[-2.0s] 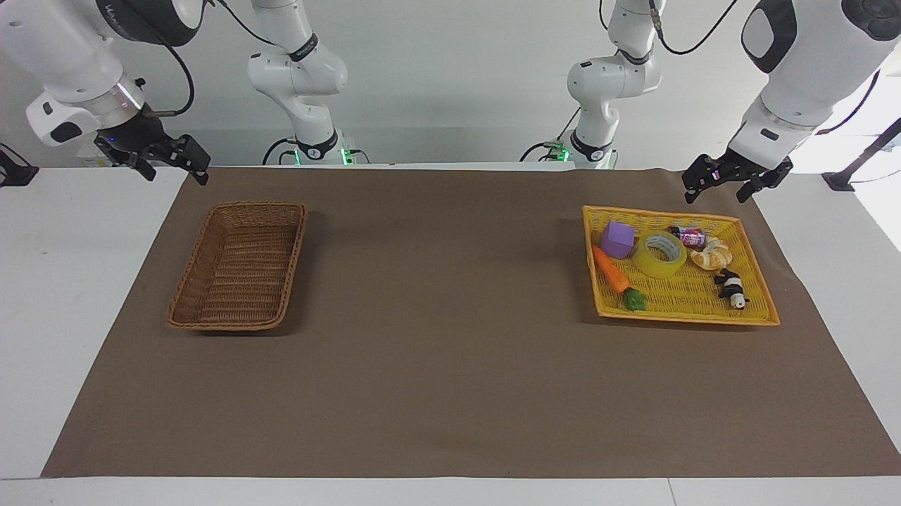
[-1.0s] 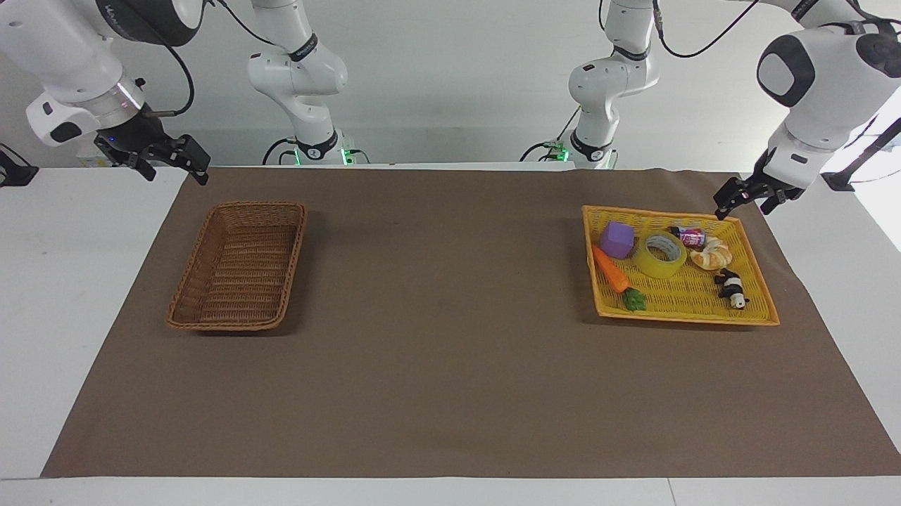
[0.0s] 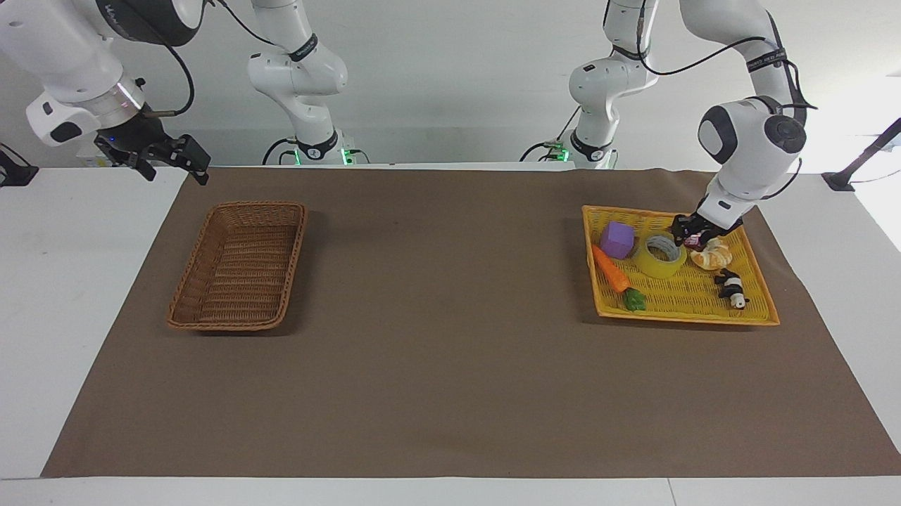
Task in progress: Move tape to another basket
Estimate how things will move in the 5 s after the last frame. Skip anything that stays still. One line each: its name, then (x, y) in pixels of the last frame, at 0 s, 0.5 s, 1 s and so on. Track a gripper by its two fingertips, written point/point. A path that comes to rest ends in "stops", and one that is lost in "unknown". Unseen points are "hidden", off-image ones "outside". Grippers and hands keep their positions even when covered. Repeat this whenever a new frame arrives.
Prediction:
yellow tape roll: (659, 254) (659, 254) (658, 254) (658, 254) (653, 253) (669, 245) (611, 227) (532, 212) (528, 212) stops
robot's left gripper: (679, 244)/(702, 243) (671, 250)/(689, 250) (669, 260)/(688, 262) (664, 262)/(681, 264) (660, 261)/(674, 263) (682, 253)/(691, 254) (635, 237)/(645, 237) (539, 222)/(548, 223) stops
robot's right gripper: (154, 177)/(202, 181) (154, 177)/(202, 181) (154, 177)/(202, 181) (154, 177)/(202, 181) (154, 177)/(202, 181) (154, 177)/(202, 181) (154, 177)/(202, 181) (189, 186)/(234, 180) (306, 219)/(327, 199) (446, 228)/(465, 206) (480, 225)/(499, 206)

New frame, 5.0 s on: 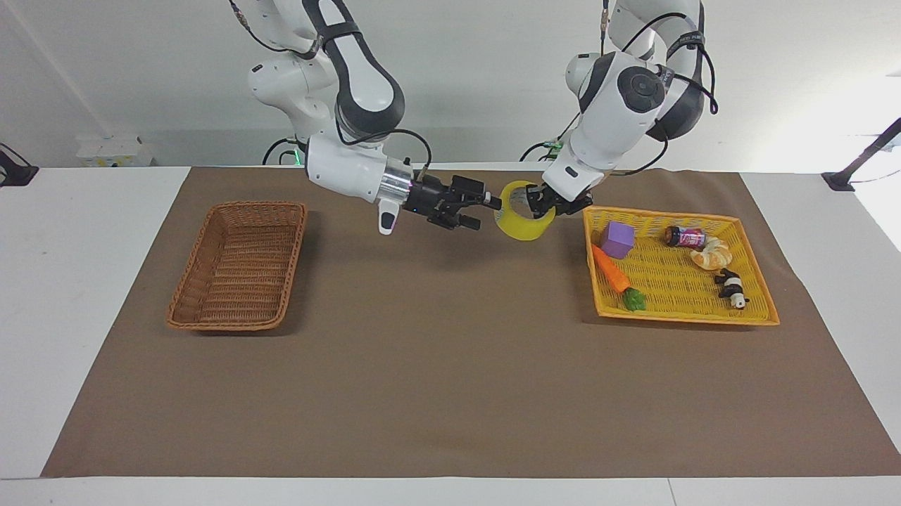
yellow tape roll: (524, 209) (524, 209) (524, 209) (524, 211) (523, 213) (500, 224) (361, 244) (260, 251) (252, 261) (249, 259) (238, 266)
robot's left gripper: (536, 221)/(546, 222) (536, 221)/(546, 222) (536, 221)/(546, 222) (536, 221)/(546, 222) (532, 202)/(565, 200) (663, 185)/(703, 176) (730, 178)/(770, 169) (726, 178)/(767, 169) (723, 176)/(765, 169) (708, 185)/(753, 180) (703, 186)/(749, 182)
robot's right gripper: (480, 225)/(500, 206) (492, 218)/(514, 199) (494, 219)/(514, 201) (501, 217)/(514, 205) (499, 218)/(512, 207) (483, 227)/(496, 215) (333, 248)/(343, 236) (232, 257)/(240, 247) (232, 259)/(240, 248) (234, 255)/(242, 245) (207, 260)/(226, 241)

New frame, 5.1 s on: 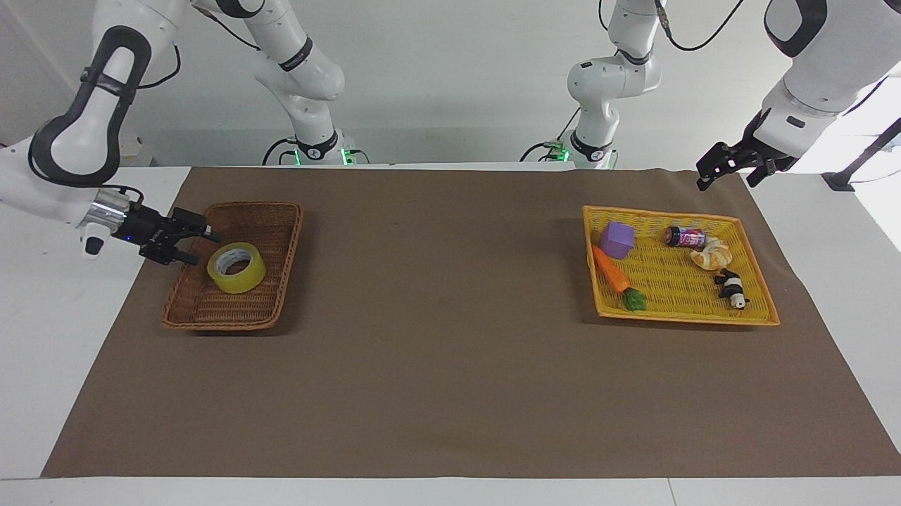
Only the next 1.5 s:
robot's right gripper: (200, 261)/(221, 240) (173, 244)/(214, 223) (162, 201)/(214, 195) (152, 189)/(204, 185)

